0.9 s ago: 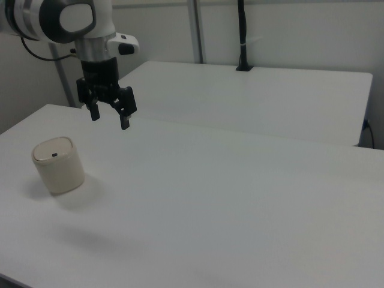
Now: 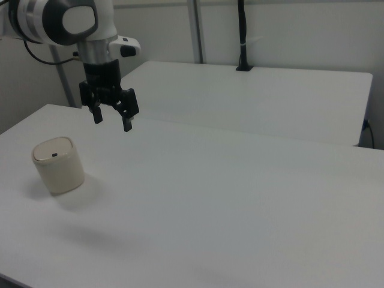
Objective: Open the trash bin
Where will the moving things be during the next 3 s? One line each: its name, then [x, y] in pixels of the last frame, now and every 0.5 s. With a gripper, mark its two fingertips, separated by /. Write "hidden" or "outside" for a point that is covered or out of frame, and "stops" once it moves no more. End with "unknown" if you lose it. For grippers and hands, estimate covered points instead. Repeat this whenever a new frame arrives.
small cream trash bin: [58, 166] [58, 166] [58, 166] [58, 166] [58, 166] [56, 162] [55, 158]
gripper: [129, 129]/[102, 122] [103, 130]/[89, 129] [71, 134]/[70, 134] [59, 151]/[58, 151] [55, 154]/[55, 154] [59, 143]/[58, 143] [106, 125]/[88, 124]

